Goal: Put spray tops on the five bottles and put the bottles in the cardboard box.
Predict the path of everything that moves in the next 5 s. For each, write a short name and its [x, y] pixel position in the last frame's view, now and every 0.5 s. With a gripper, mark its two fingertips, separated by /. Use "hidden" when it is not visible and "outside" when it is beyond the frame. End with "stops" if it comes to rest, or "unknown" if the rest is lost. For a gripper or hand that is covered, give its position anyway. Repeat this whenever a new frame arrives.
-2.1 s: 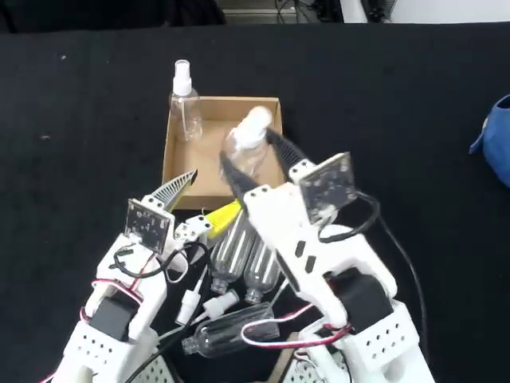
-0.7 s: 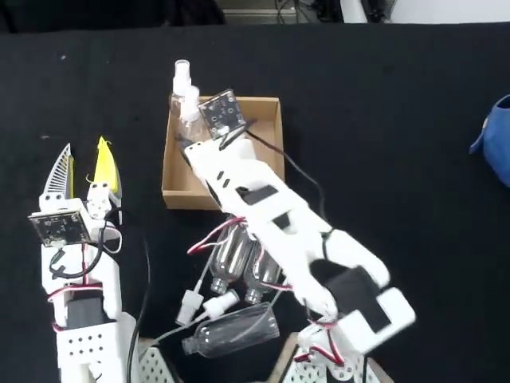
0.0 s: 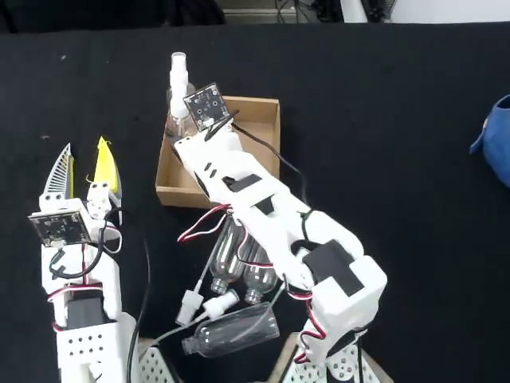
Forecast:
clear bottle with white spray top: [182, 119] [179, 122] [181, 125] stops
left gripper: [69, 144]/[102, 136] [69, 144]/[102, 136] [72, 146]/[103, 139] [72, 146]/[104, 140] [72, 146]/[104, 140] [79, 156]/[109, 151] [84, 161]/[113, 156] [89, 163]/[118, 158] [93, 165]/[122, 160] stops
right gripper: [166, 129]/[199, 117] [163, 132]/[197, 119] [163, 132]/[199, 120] [161, 138]/[204, 124] [166, 136]/[209, 122] [191, 147]/[229, 130] [220, 151]/[253, 138] [249, 153]/[276, 145] [278, 156]/[300, 152] [277, 156]/[296, 153] [277, 156]/[301, 153]

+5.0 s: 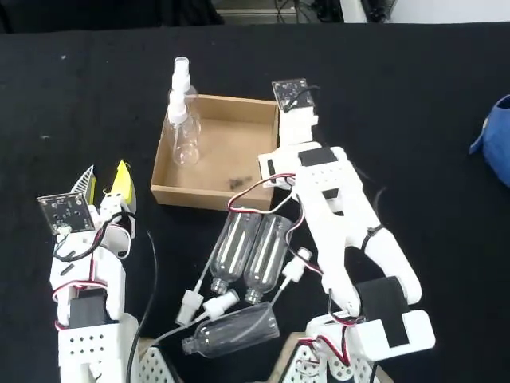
cardboard box: [218, 152] [218, 152] [218, 152] [222, 153] [226, 152] stops
left gripper: [93, 165]/[122, 160] [93, 165]/[122, 160] [93, 165]/[122, 160] [93, 165]/[122, 160] [93, 165]/[122, 160] [93, 165]/[122, 160] [93, 165]/[122, 160] [72, 172]/[100, 163] [24, 191]/[44, 174] [0, 207]/[6, 185] [0, 210]/[0, 187]
right gripper: [277, 156]/[301, 153] [275, 162]/[298, 158] [273, 164]/[288, 160] [277, 161]/[288, 158] [284, 157]/[296, 155] [288, 156]/[305, 153] [287, 154]/[311, 150] [273, 193]/[297, 177] [243, 267]/[253, 239] [235, 322]/[231, 285] [234, 344]/[224, 300]

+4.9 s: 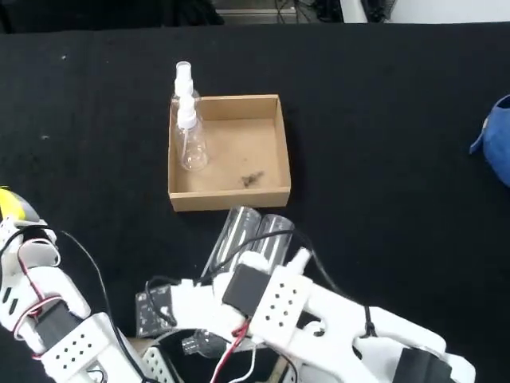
clear plastic bottle: [233, 331] [232, 330] [229, 329] [226, 329] [226, 277] [351, 201] [226, 203] [148, 204] [145, 207] [142, 210] [139, 212]
left gripper: [0, 211]/[0, 188] [0, 208]/[0, 184] [0, 218]/[0, 192] [0, 218]/[0, 192] [0, 218]/[0, 192] [5, 193]/[27, 173] [26, 195]/[53, 180] [24, 214]/[53, 203] [42, 212]/[76, 204] [60, 211]/[100, 205] [78, 209]/[124, 207]
right gripper: [234, 342]/[225, 298] [235, 350]/[222, 308] [232, 348]/[221, 310] [229, 348]/[219, 310] [219, 296]/[231, 259] [333, 210]/[371, 196] [207, 209]/[245, 192] [133, 218]/[168, 198] [155, 227]/[188, 205] [178, 237]/[208, 212] [200, 247]/[228, 219]

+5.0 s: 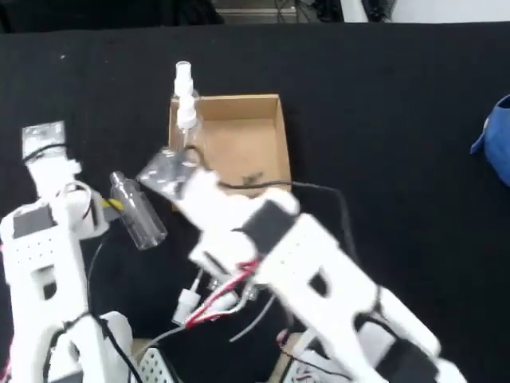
clear plastic bottle: [139, 212] [136, 214] [132, 216] [97, 222] [49, 237] [46, 257] [43, 257] [39, 257] hidden hidden hidden
left gripper: [78, 209]/[124, 207] [93, 211]/[137, 208] [108, 213]/[151, 209] [80, 227]/[117, 227] [33, 266]/[65, 266] [25, 292]/[59, 297] [22, 289]/[55, 292] [19, 285]/[52, 287] outside outside outside
right gripper: [200, 247]/[228, 219] [231, 247]/[260, 223] [263, 247]/[292, 227] [271, 247]/[300, 228] [271, 247]/[300, 228] [272, 244]/[301, 225] [257, 263]/[280, 239] [243, 283]/[259, 254] [218, 292]/[230, 261] [200, 296]/[204, 265] [195, 306]/[193, 276]

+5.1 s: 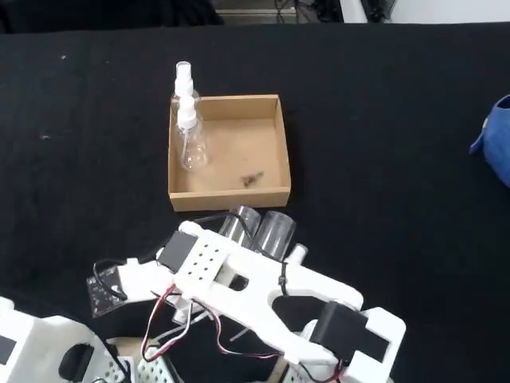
white spray top with tube: [194, 284] [195, 284] [196, 285] [182, 280] [170, 275] [169, 279] [173, 281] [173, 284] [163, 264] [158, 251] [162, 255]
right gripper: [194, 309]/[191, 278] [197, 310]/[192, 280] [201, 310]/[193, 283] [184, 301]/[179, 276] [171, 297]/[167, 273] [169, 306]/[164, 282] [170, 307]/[163, 287] [170, 304]/[161, 288] [152, 283]/[149, 267] [142, 269]/[141, 253] [151, 272]/[143, 256]

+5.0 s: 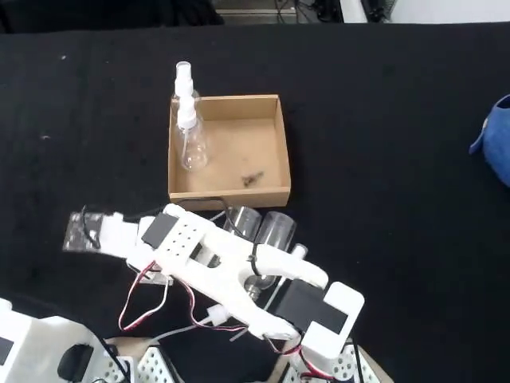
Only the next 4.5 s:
clear plastic bottle: hidden hidden hidden hidden hidden hidden hidden [135, 150] [155, 162] [186, 170]
white spray top with tube: [162, 255] [163, 251] [165, 254] [162, 226] [159, 199] [169, 169] [230, 129] [274, 89] [248, 60] [226, 69]
left gripper: outside outside outside outside outside outside outside [115, 156]/[166, 162] [139, 157]/[186, 166] [168, 160]/[215, 172]
right gripper: [151, 272]/[143, 256] [151, 270]/[143, 254] [153, 272]/[144, 257] [145, 240]/[147, 224] [137, 208]/[149, 191] [144, 172]/[167, 155] [210, 117]/[248, 107] [257, 65]/[306, 59] [229, 33]/[276, 27] [207, 44]/[255, 38]

